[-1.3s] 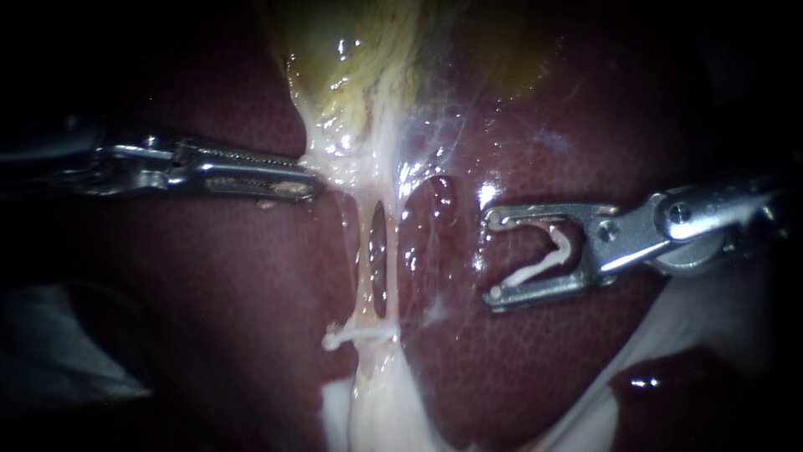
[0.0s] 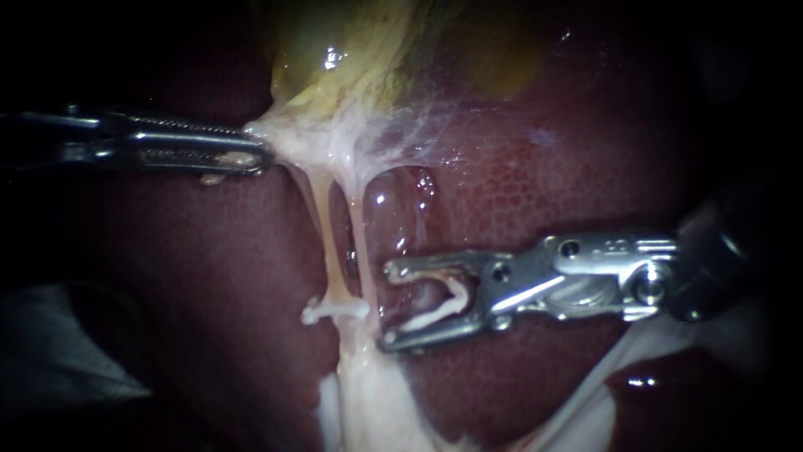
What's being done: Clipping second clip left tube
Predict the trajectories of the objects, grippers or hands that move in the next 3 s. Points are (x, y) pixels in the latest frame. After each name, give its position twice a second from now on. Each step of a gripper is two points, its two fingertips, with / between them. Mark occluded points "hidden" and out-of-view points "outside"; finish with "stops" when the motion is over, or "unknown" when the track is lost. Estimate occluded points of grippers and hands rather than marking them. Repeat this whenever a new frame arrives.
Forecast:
white surgical clip: (433, 300) (409, 293) (385, 286) (353, 293) (327, 316) (315, 333) (310, 337)
white surgical clip: (335, 310) (335, 310) (335, 310) (330, 313) (322, 329) (316, 342) (313, 352)
right gripper: (388, 270)/(381, 344) (368, 264)/(362, 335) (349, 259)/(343, 325) (314, 264)/(309, 333) (285, 289)/(284, 359) (271, 309)/(273, 377) (265, 325)/(267, 363)

